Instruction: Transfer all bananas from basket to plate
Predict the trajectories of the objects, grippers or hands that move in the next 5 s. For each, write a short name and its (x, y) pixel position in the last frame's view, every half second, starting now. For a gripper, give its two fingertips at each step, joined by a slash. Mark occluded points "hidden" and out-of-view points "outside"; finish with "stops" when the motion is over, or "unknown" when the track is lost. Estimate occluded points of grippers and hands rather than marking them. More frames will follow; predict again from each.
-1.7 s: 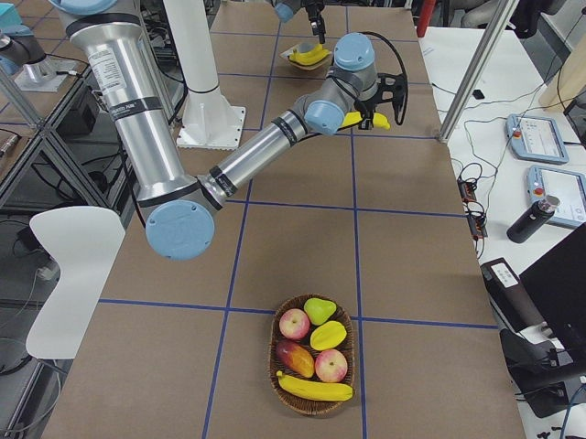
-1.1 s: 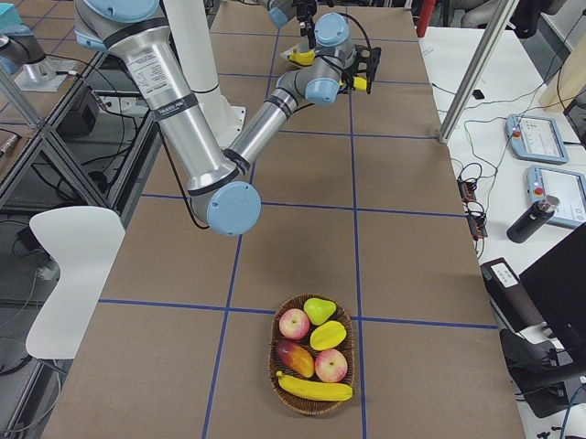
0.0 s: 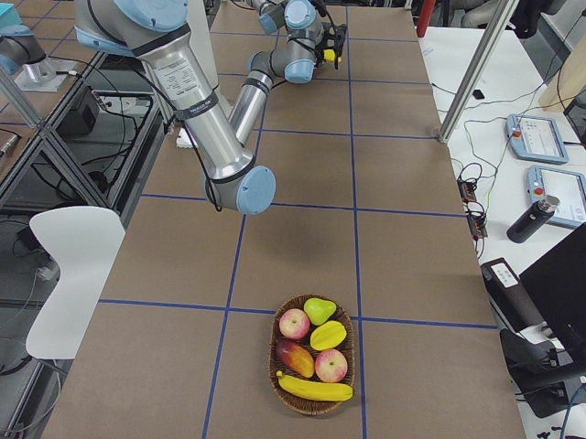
robot's left gripper: (302, 57)/(294, 44) (302, 60)/(294, 49) (300, 59)/(296, 54) (300, 60)/(297, 55) (304, 60)/(302, 57) (305, 55)/(303, 55) (307, 55)/(305, 57) (307, 55)/(305, 58) (309, 46)/(304, 52) (310, 37)/(305, 41) (311, 37)/(306, 41)
robot's right gripper: (326, 50)/(324, 61) (325, 49)/(323, 60) (328, 45)/(325, 58) (334, 36)/(330, 62) (349, 64)/(345, 89) (360, 105)/(359, 128) (365, 142)/(370, 165) (369, 168)/(378, 192) (373, 191)/(384, 216) (371, 241)/(389, 267) (348, 297)/(362, 331)

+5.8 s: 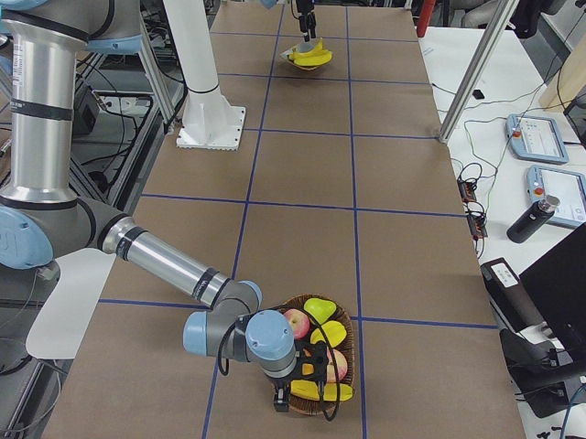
yellow banana: (315, 390) (315, 390) (315, 390) (315, 390) (316, 390) (323, 392) (331, 395) (341, 395) (380, 371) (413, 336) (420, 247)
robot's right gripper: (290, 362)/(288, 399) (287, 372)/(285, 401) (287, 367)/(284, 394) (281, 368)/(278, 390) (282, 370)/(280, 384) (286, 372)/(285, 378) (291, 371)/(290, 377) (302, 382)/(301, 388) (333, 378)/(333, 384) (375, 324)/(376, 330) (401, 232)/(404, 236)

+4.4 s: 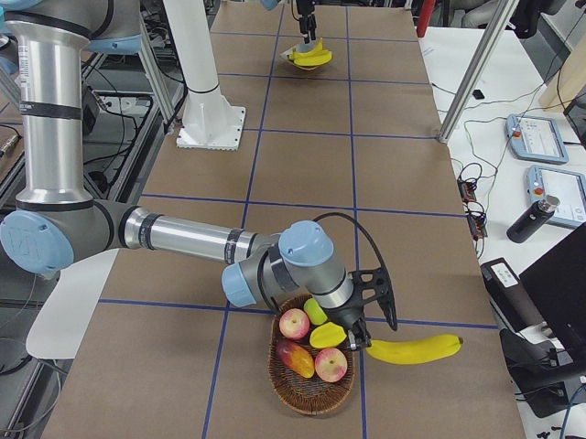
yellow banana: (412, 350) (419, 261) (426, 171) (411, 115) (380, 97) (355, 87) (339, 77) (333, 69) (331, 67) (331, 65) (330, 62)
robot's left gripper: (313, 39)/(307, 42) (315, 40)/(308, 43) (321, 43)/(315, 44) (331, 44)/(325, 40) (337, 45)/(332, 41) (344, 46)/(339, 42) (351, 50)/(348, 46) (353, 52)/(350, 49) (350, 55)/(348, 51) (345, 57)/(342, 53) (345, 58)/(341, 54)
robot's right gripper: (369, 336)/(370, 342) (398, 245)/(401, 250) (405, 167)/(408, 170) (378, 123)/(380, 126) (350, 110)/(353, 112) (326, 93)/(329, 95) (315, 84)/(317, 86) (309, 77)/(311, 79) (308, 75)/(310, 77) stops

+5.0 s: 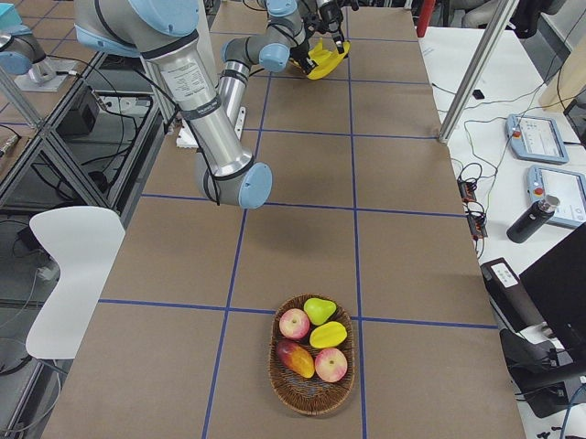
yellow banana: (330, 62) (329, 61) (328, 61) (325, 58) (320, 52) (315, 47) (313, 44) (312, 41) (311, 38) (309, 43) (308, 47)
robot's left gripper: (345, 58)/(341, 53) (345, 58)/(342, 56) (344, 58)/(343, 56) (344, 58)/(343, 57) (341, 57)/(340, 55) (330, 49)/(329, 47) (320, 39)/(318, 40) (321, 33)/(317, 35) (327, 34)/(321, 37) (324, 42)/(318, 44) (323, 46)/(315, 50)
robot's right gripper: (306, 71)/(308, 73) (306, 69)/(308, 71) (305, 66)/(310, 70) (304, 55)/(320, 69) (328, 75)/(342, 90) (357, 117)/(373, 132) (369, 160)/(390, 175) (371, 189)/(396, 205) (371, 206)/(398, 224) (371, 210)/(397, 229) (371, 211)/(397, 230)

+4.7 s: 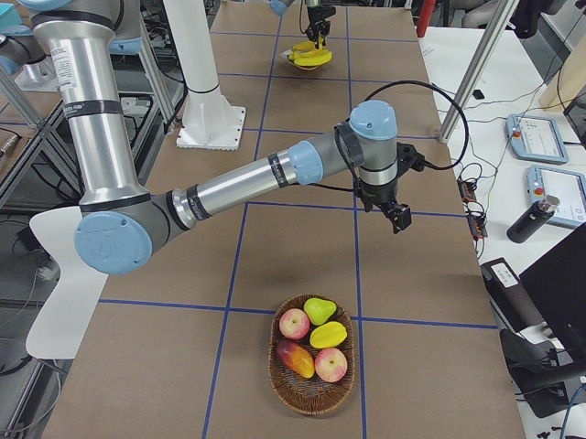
robot's left gripper: (322, 45)/(317, 47) (325, 44)/(313, 50) (326, 43)/(312, 49) (329, 30)/(319, 36) outside/(332, 6) outside outside outside stops
robot's right gripper: (370, 211)/(397, 230) (371, 211)/(397, 230) (371, 211)/(397, 231) (373, 231)/(397, 255) (360, 270)/(379, 300) (353, 281)/(368, 314) (355, 278)/(359, 312) (351, 276)/(357, 308) (335, 283)/(344, 314) (332, 287)/(340, 318) (331, 287)/(339, 318)

